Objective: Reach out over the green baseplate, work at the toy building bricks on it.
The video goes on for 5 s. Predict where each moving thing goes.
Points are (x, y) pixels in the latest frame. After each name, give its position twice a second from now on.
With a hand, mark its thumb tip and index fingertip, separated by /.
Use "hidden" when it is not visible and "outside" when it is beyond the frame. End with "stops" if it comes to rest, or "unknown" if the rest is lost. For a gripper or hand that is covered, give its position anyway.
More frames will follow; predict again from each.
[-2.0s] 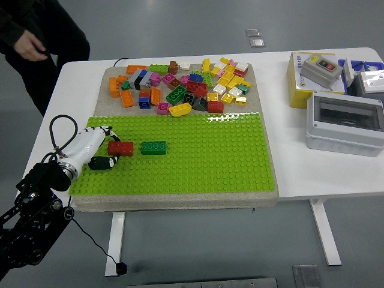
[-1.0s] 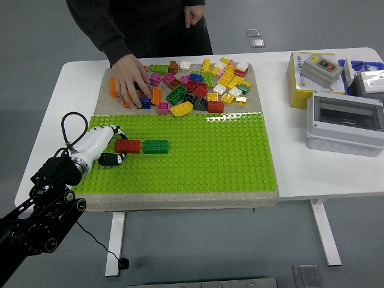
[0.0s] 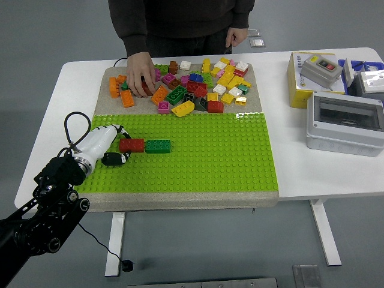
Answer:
brown square brick: (147, 86) (158, 59) (180, 40) (196, 22) hidden (197, 9) (202, 22) (180, 21) hidden hidden hidden
blue and red brick stack: (143, 88) hidden (176, 38) (191, 20) (187, 7) (183, 19) (162, 65) (146, 88) (139, 90) stops
white and black robot hand: (130, 152)/(131, 139) (132, 153)/(133, 140) (131, 152)/(131, 133) (135, 145)/(136, 124) (133, 158)/(133, 138) (132, 162)/(132, 141) (134, 163)/(133, 143) (136, 163)/(134, 144) (136, 165)/(134, 146) (137, 164)/(136, 146) (139, 162)/(138, 145)
human hand on the left: (155, 82)/(154, 93) (159, 55)/(158, 70) (182, 35)/(188, 43) (202, 16)/(198, 33) (197, 2)/(198, 17) (193, 14)/(191, 30) (168, 59)/(165, 72) (169, 29)/(171, 43) (105, 121)/(96, 136) (54, 76)/(46, 83) (39, 47)/(32, 57)
human hand on the right: (227, 46)/(233, 45) (239, 40)/(245, 38) (232, 41)/(238, 41) (193, 9)/(197, 29) (187, 10)/(193, 23) (192, 13)/(196, 20) (198, 19)/(204, 31) (182, 17)/(185, 27) (202, 10)/(205, 13) (178, 24)/(181, 27) outside

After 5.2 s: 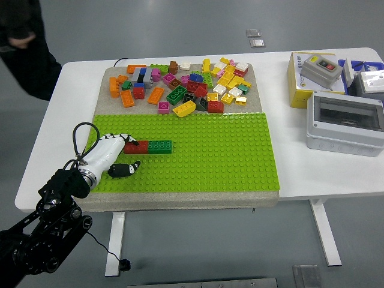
white and black robot hand: (139, 161)/(139, 144) (139, 162)/(138, 144) (139, 153)/(137, 135) (123, 152)/(119, 134) (97, 160)/(91, 142) (101, 151)/(88, 137) (99, 157)/(88, 145) (98, 162)/(87, 149) (101, 161)/(89, 148) (107, 158)/(95, 146) (106, 158)/(94, 146)

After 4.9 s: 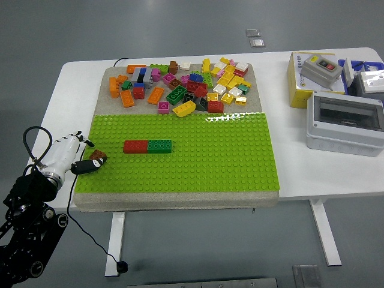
brown square brick: (98, 158) (98, 158) (98, 158) (98, 158) (98, 158) (99, 158) (100, 159) (98, 159) (98, 157) (100, 151) (134, 136)
white and black robot hand: (106, 157)/(94, 146) (106, 160)/(94, 148) (104, 160)/(92, 149) (103, 161)/(91, 150) (104, 161)/(92, 152) (105, 161)/(94, 153) (104, 163)/(93, 154) (102, 163)/(91, 154) (102, 162)/(91, 153) (103, 157)/(94, 146) (136, 142)/(129, 130)
human hand on the left: outside outside outside outside outside outside outside outside outside (107, 35)/(105, 44) (130, 38)/(127, 42)

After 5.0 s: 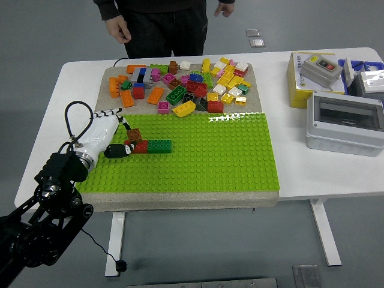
brown square brick: (134, 136) (161, 147) (166, 145) (164, 140) (172, 142) (170, 142) (169, 142) stops
pink square brick: (164, 107) (164, 107) (164, 107) (164, 107) (145, 83) hidden hidden hidden hidden hidden (101, 163)
small red square brick: (200, 92) (200, 92) (200, 92) (200, 92) (200, 92) (200, 92) (200, 92) (200, 92) (202, 87) (204, 62) (201, 45)
white and black robot hand: (136, 142)/(129, 130) (160, 154)/(157, 140) (167, 150)/(164, 137) (164, 146)/(161, 133) (174, 148)/(169, 135) (170, 148)/(166, 135) (168, 149)/(165, 136) (167, 150)/(165, 137) stops
human hand on the left: (130, 38)/(127, 42) (170, 77)/(173, 88) (176, 78)/(180, 90) (163, 94)/(167, 107) (148, 76)/(143, 86) (106, 124)/(96, 139) (134, 126)/(123, 141) (195, 90)/(187, 103) (207, 81)/(202, 89) (207, 56)/(204, 63) (201, 38)/(204, 50)
human hand on the right: (215, 16)/(225, 16) (245, 20)/(251, 16) (242, 29)/(248, 27) (247, 38)/(253, 35) (244, 38)/(250, 35) (236, 31)/(242, 28) (238, 31)/(243, 28) (248, 41)/(254, 39) (252, 37)/(257, 35) (246, 44)/(252, 42) (244, 45)/(250, 43)

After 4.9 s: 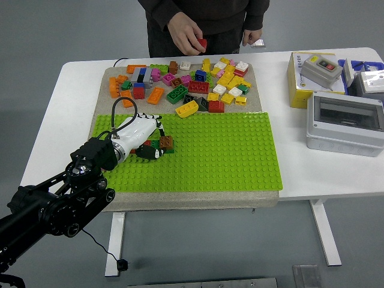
small red square brick: (201, 45) (200, 44) (199, 43) (195, 44) (178, 52) (166, 72) (172, 79) (175, 82) stops
white and black robot hand: (164, 149)/(163, 136) (165, 148)/(164, 135) (163, 147)/(164, 133) (163, 147)/(164, 133) (163, 148)/(164, 134) (162, 148)/(164, 135) (162, 146)/(164, 133) (161, 146)/(164, 133) (161, 146)/(164, 133) (163, 145)/(166, 131) (164, 143)/(167, 128)
human hand on the left: (201, 38)/(203, 50) (200, 37)/(204, 50) (199, 37)/(204, 49) (195, 38)/(199, 50) (178, 46)/(179, 57) (168, 63)/(165, 76) (173, 68)/(165, 76) (158, 52)/(153, 54) (118, 32)/(116, 36) (66, 8)/(64, 12) outside
human hand on the right: (244, 45)/(250, 43) (245, 45)/(251, 43) (244, 45)/(250, 43) (243, 44)/(249, 43) (241, 44)/(247, 43) (240, 44)/(246, 42) (240, 42)/(246, 40) (244, 41)/(250, 39) (253, 40)/(260, 38) (134, 39)/(139, 40) outside

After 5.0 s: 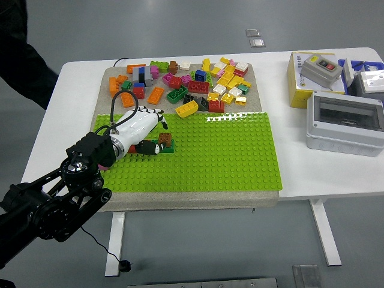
white and black robot hand: (164, 143)/(167, 128) (166, 149)/(167, 133) (168, 151)/(168, 136) (169, 151)/(170, 136) (170, 152)/(170, 137) (169, 152)/(169, 136) (157, 145)/(156, 130) (126, 130)/(123, 113) (102, 169)/(101, 147) (97, 169)/(100, 148) (96, 170)/(100, 150)

